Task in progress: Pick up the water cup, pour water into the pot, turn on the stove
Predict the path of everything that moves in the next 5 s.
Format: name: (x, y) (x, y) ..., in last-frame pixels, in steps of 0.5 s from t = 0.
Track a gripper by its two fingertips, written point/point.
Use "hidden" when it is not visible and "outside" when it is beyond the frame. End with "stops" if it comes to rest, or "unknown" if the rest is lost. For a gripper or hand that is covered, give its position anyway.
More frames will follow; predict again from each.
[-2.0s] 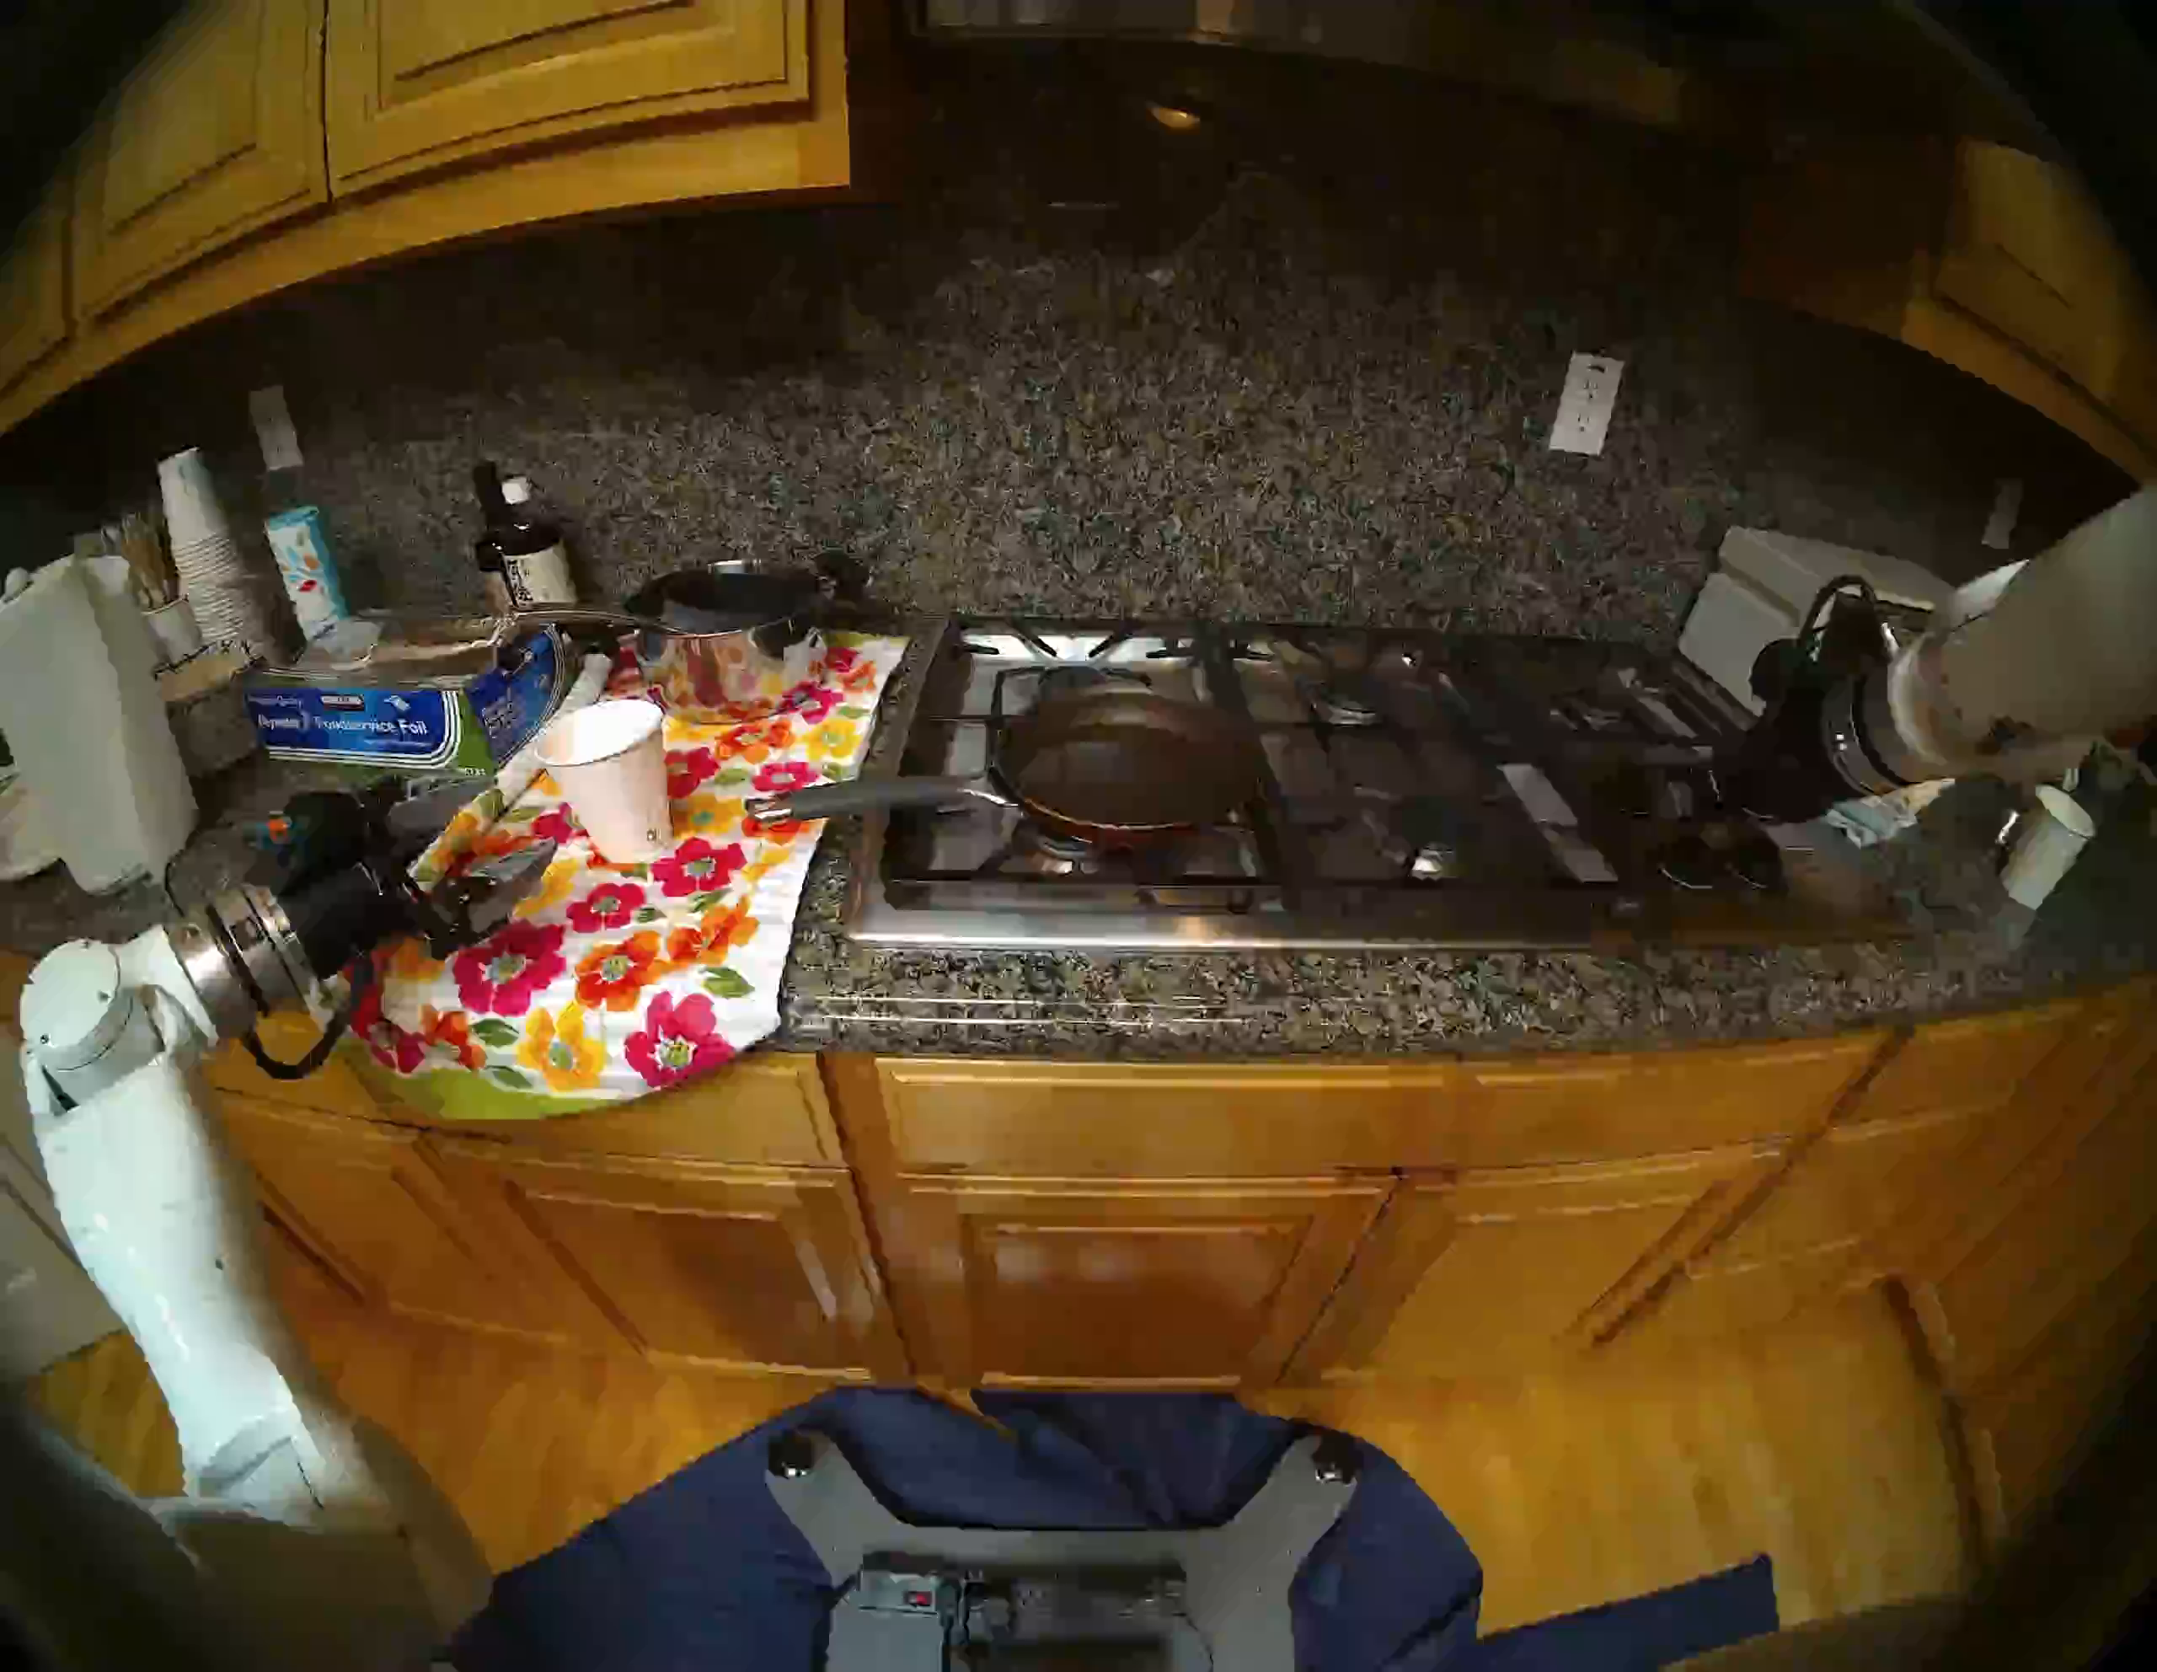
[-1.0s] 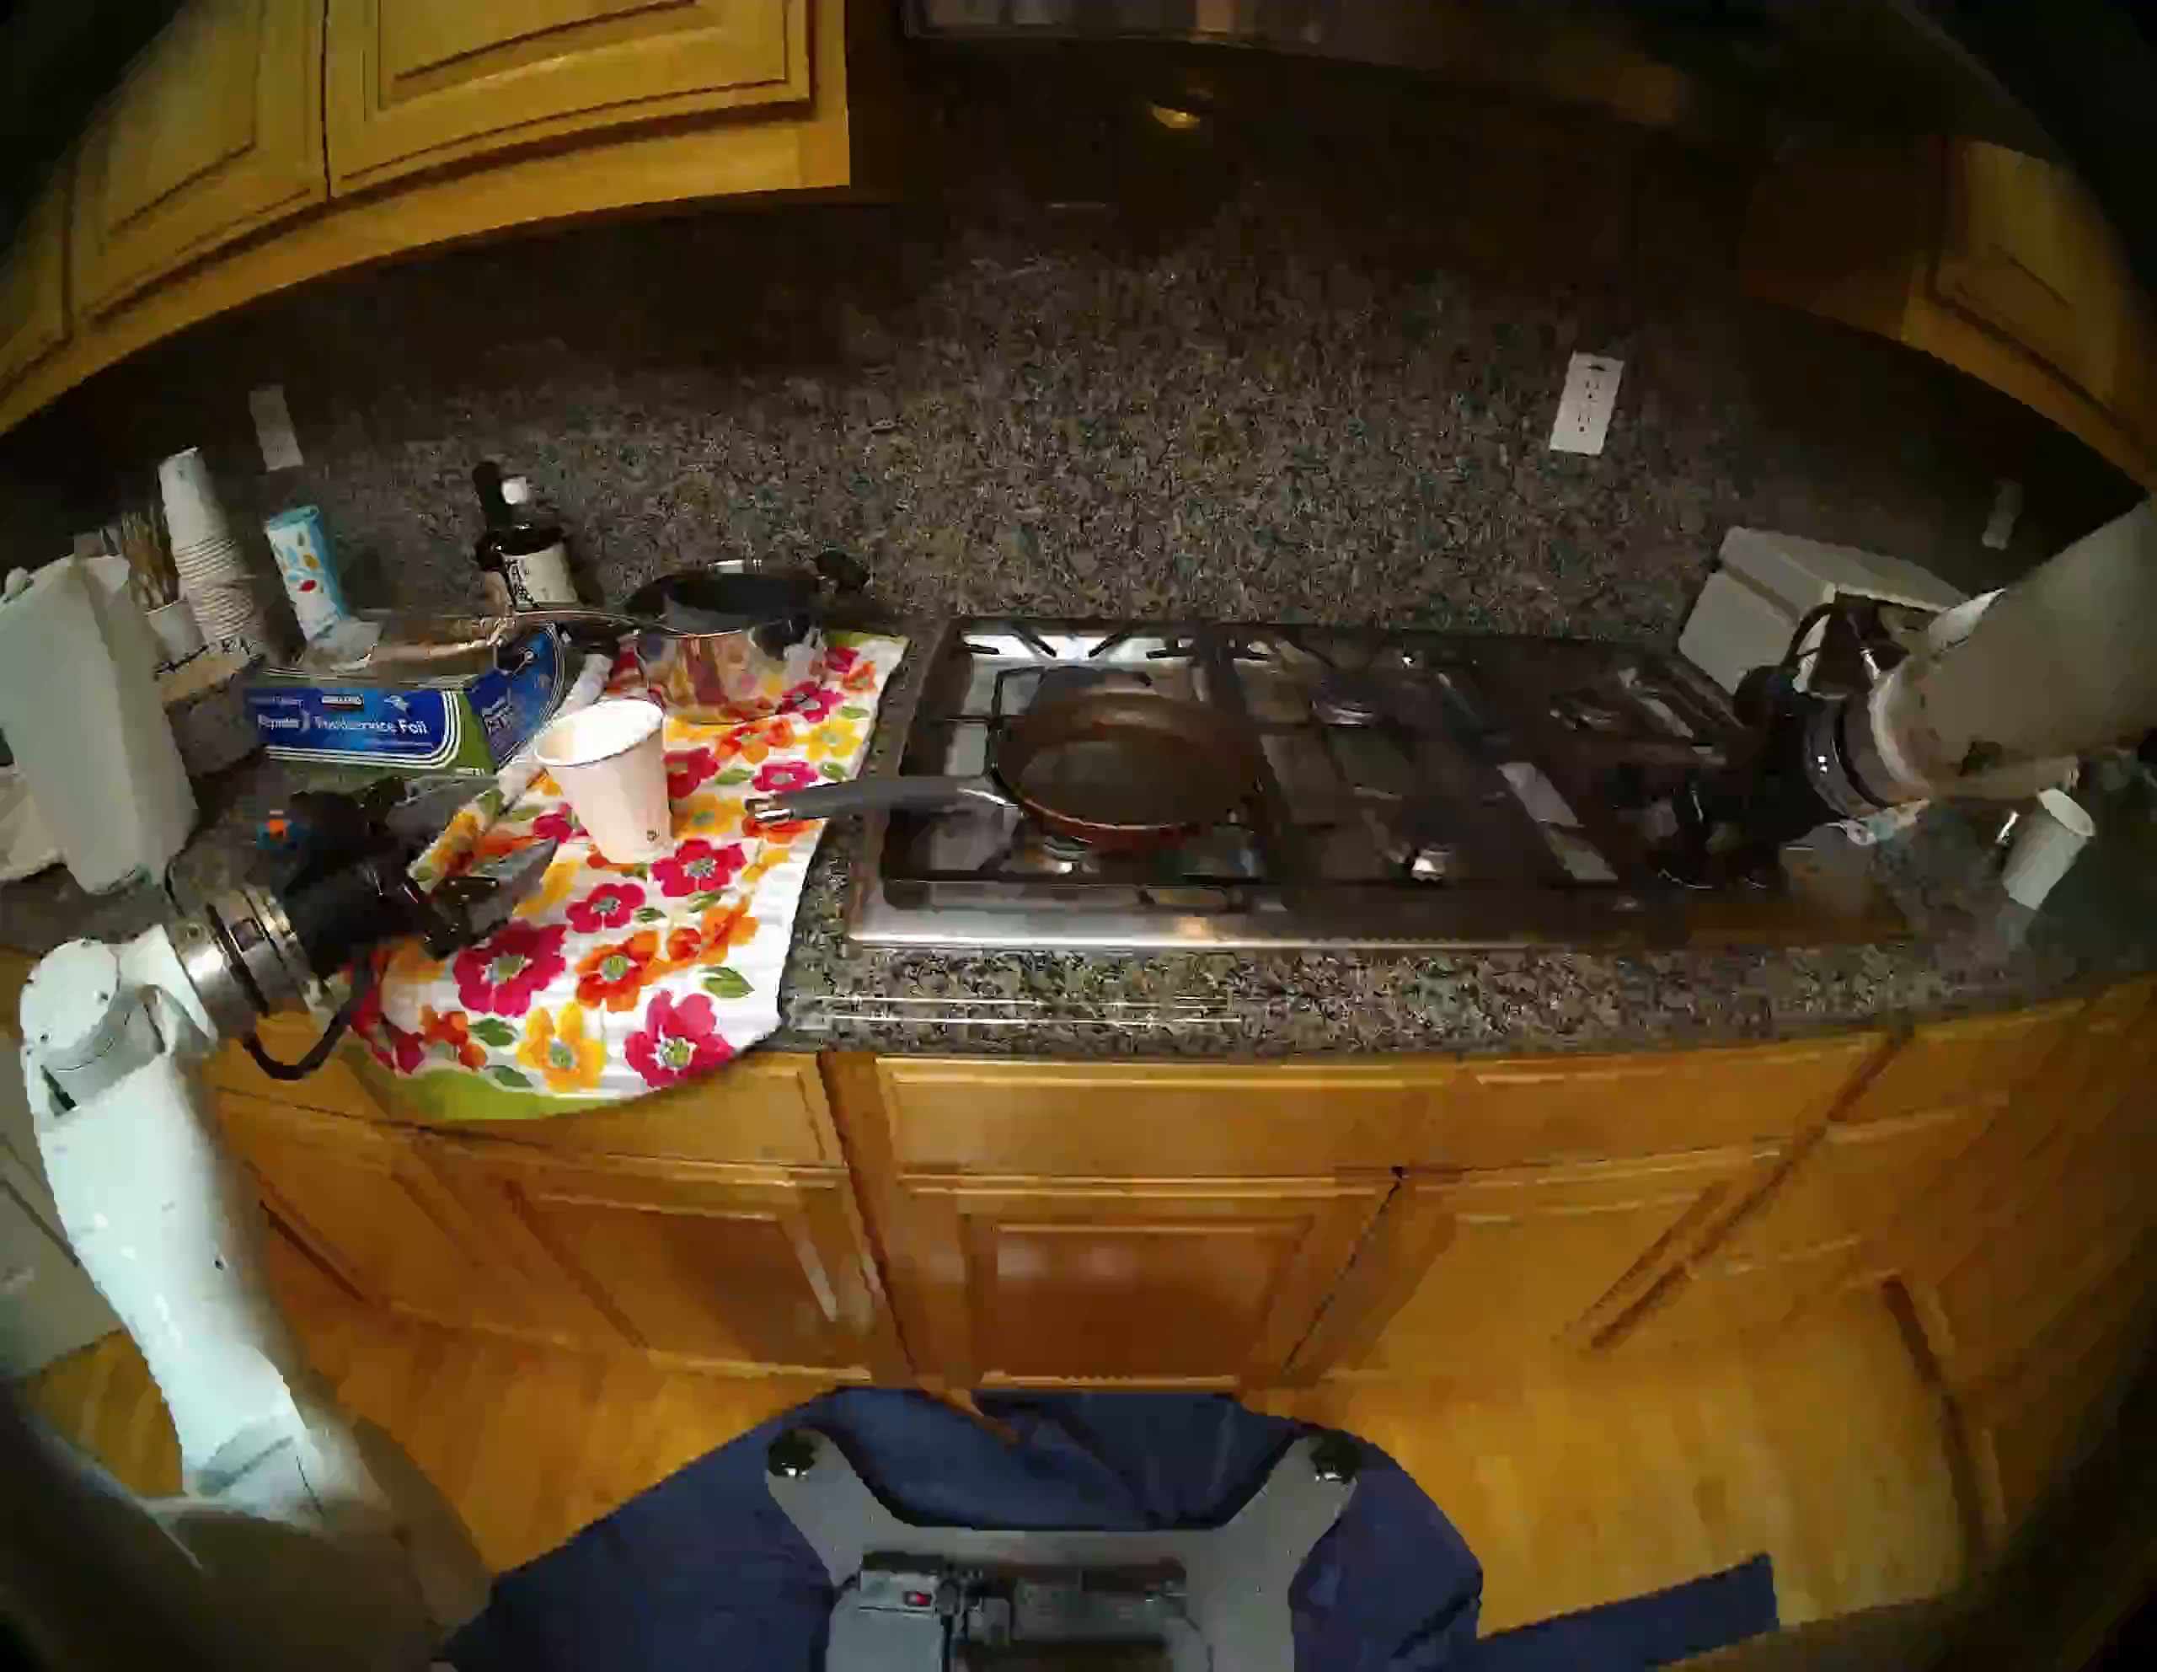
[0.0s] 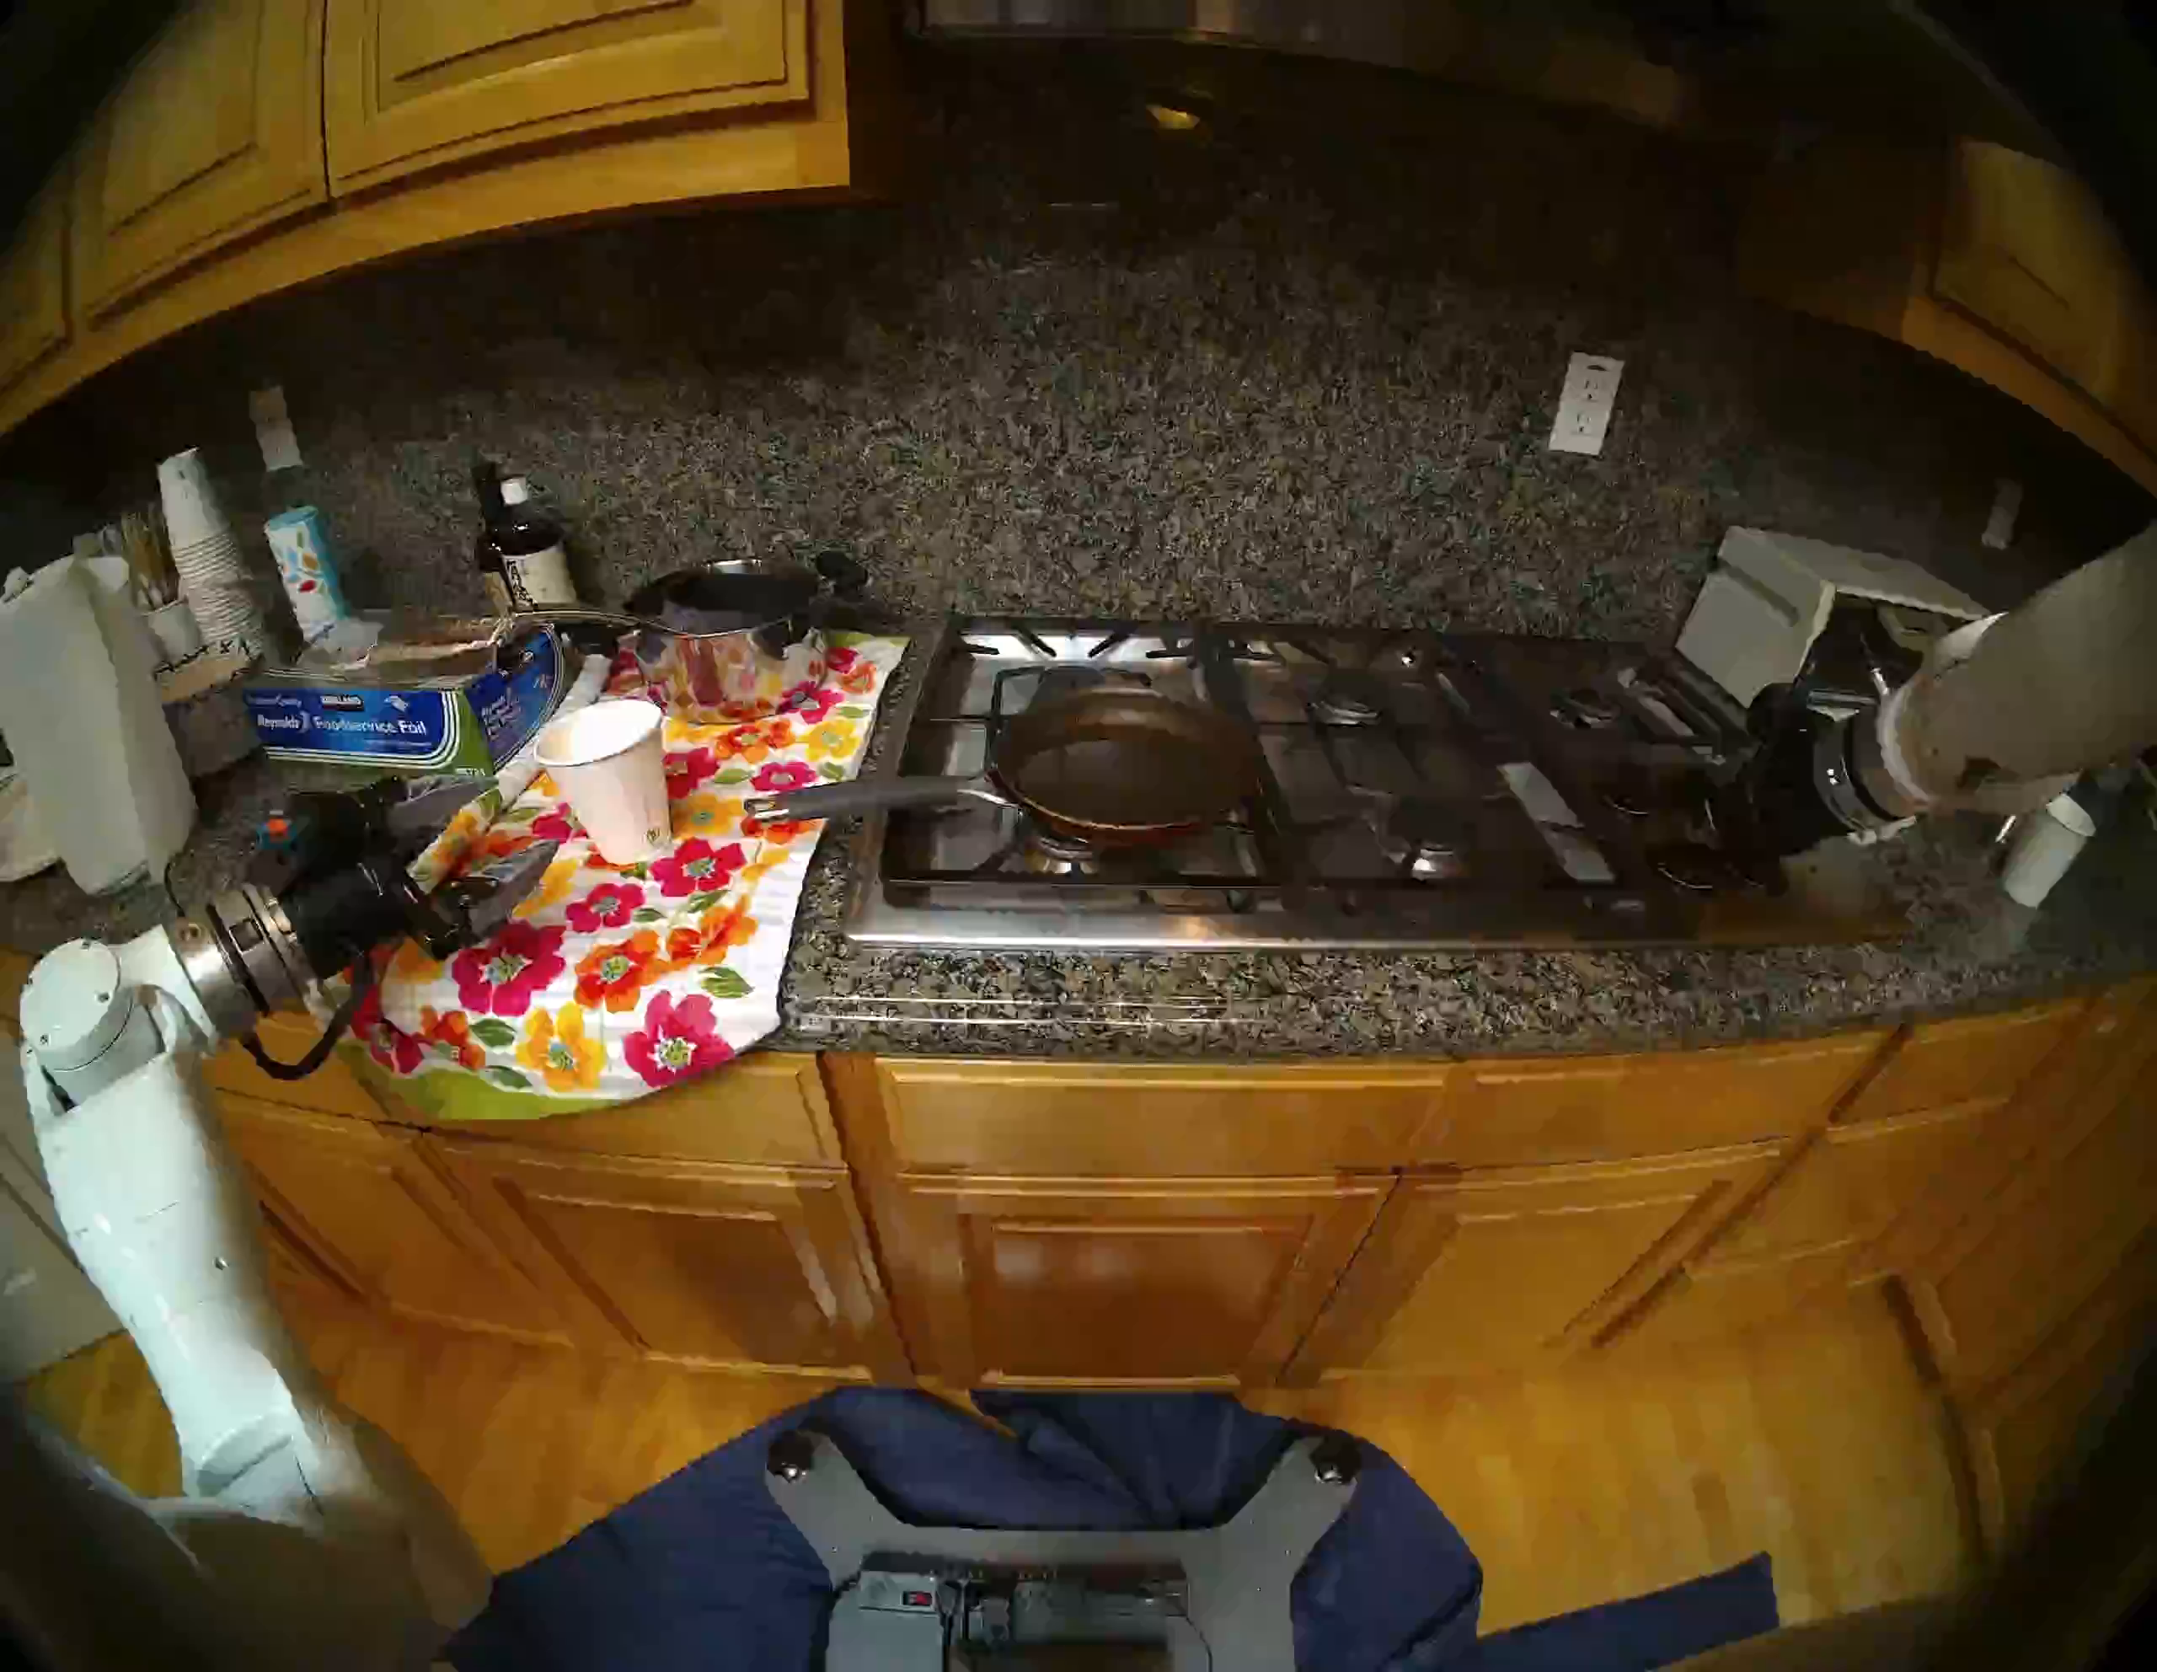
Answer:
right gripper: (1688, 863)/(1709, 833) (1691, 866)/(1711, 835) (1684, 869)/(1707, 841) (1686, 870)/(1712, 845) (1697, 870)/(1722, 846) (1706, 870)/(1729, 849) (1712, 870)/(1735, 853) (1718, 870)/(1741, 858) (1724, 867)/(1748, 860) stops

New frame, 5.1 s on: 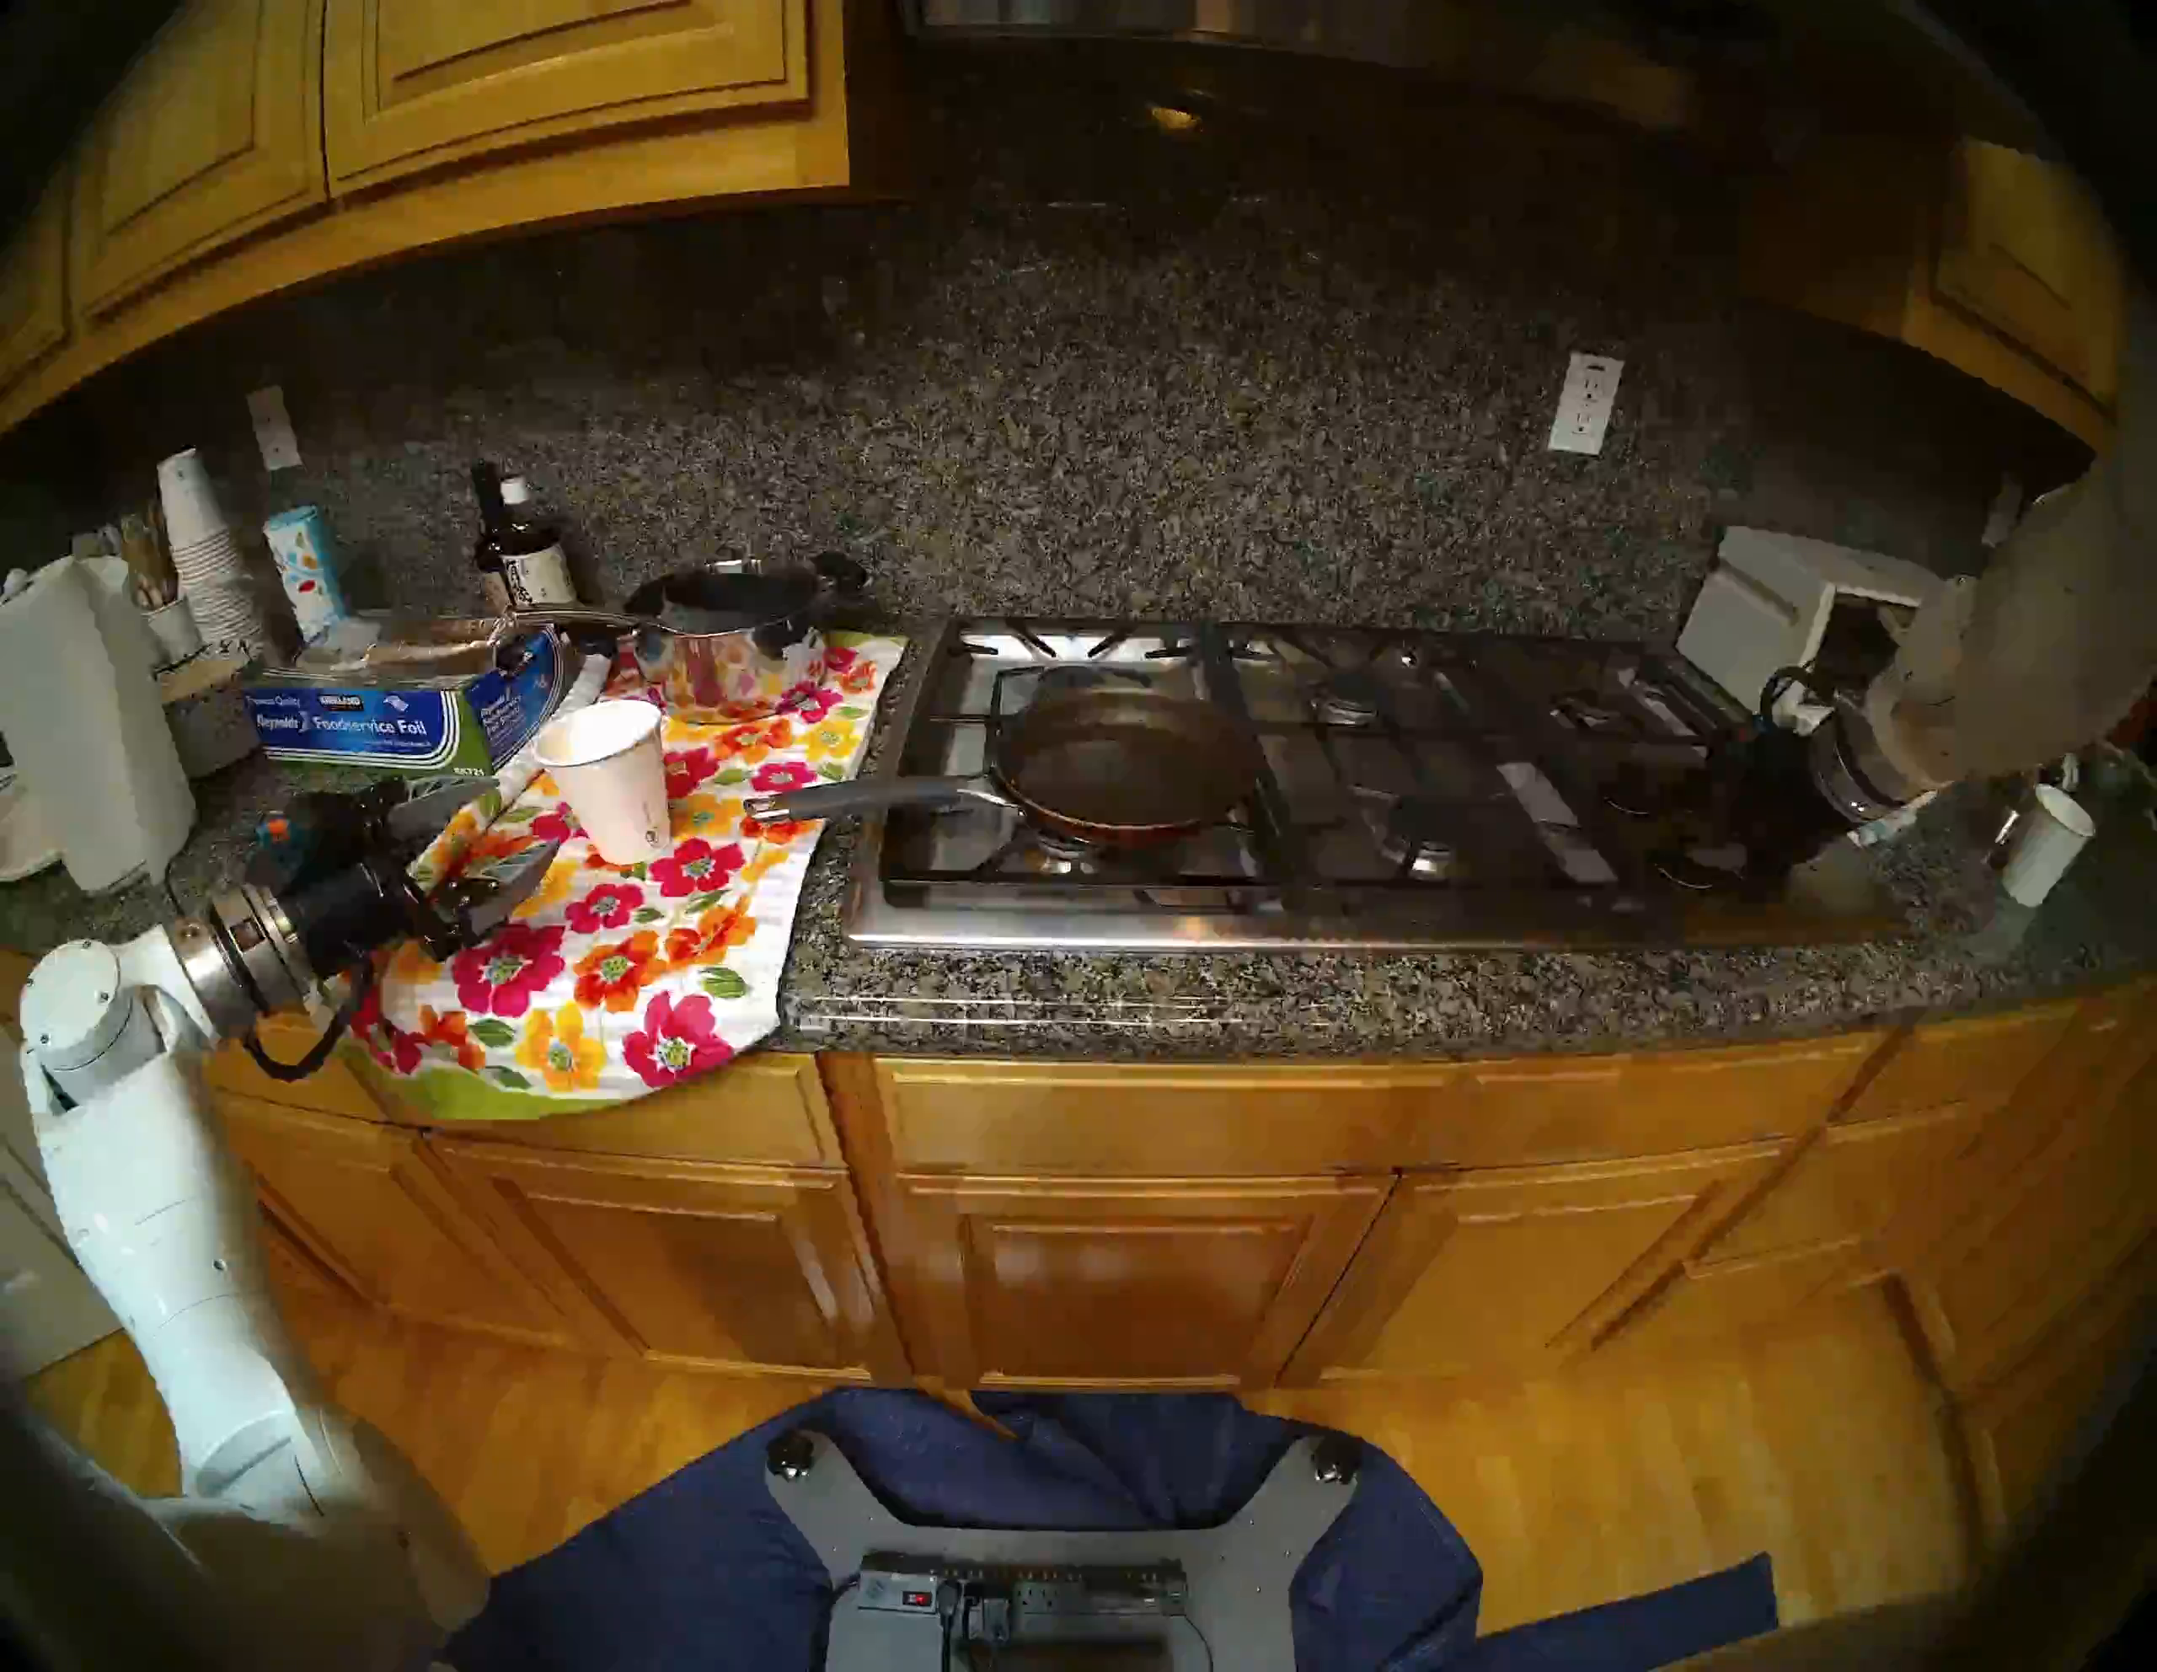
right gripper: (1722, 860)/(1753, 873) (1715, 853)/(1753, 880) (1695, 839)/(1753, 886) (1695, 833)/(1751, 886) (1695, 826)/(1750, 886) stops

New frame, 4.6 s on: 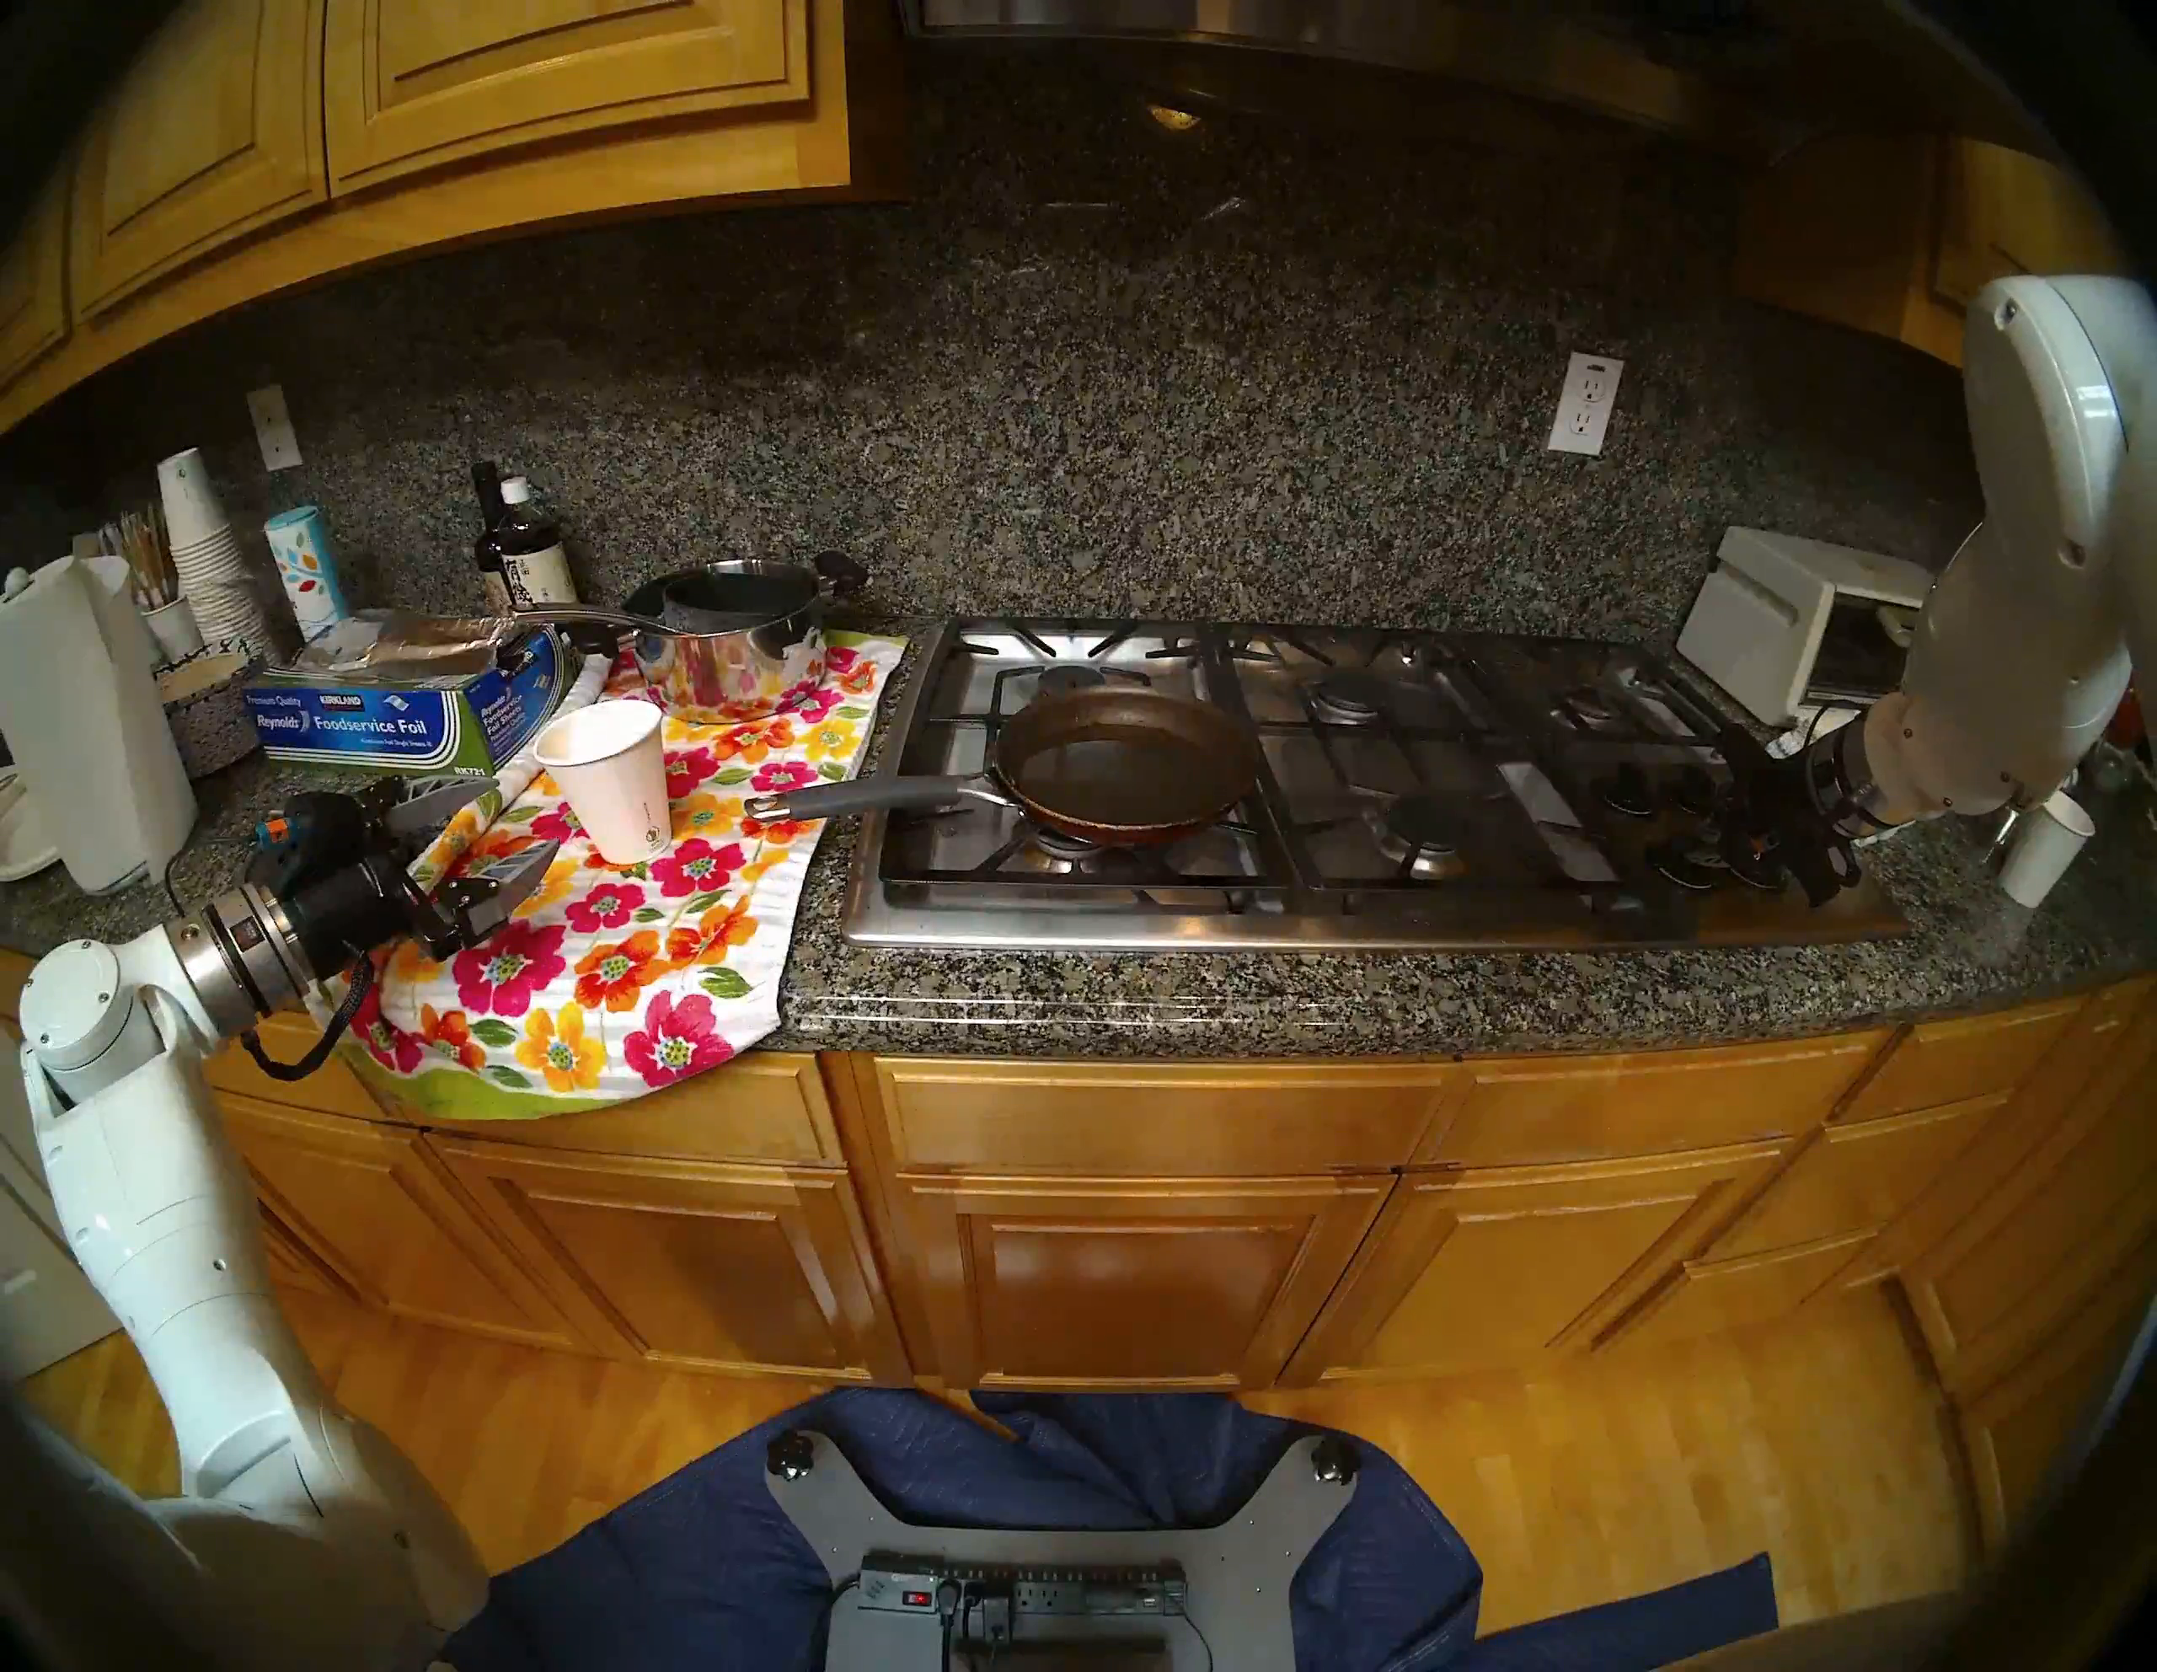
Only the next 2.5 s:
right gripper: (1702, 809)/(1753, 883) (1705, 815)/(1745, 882) (1708, 821)/(1737, 880) (1710, 779)/(1749, 850) (1712, 725)/(1766, 812) (1722, 651)/(1773, 745)

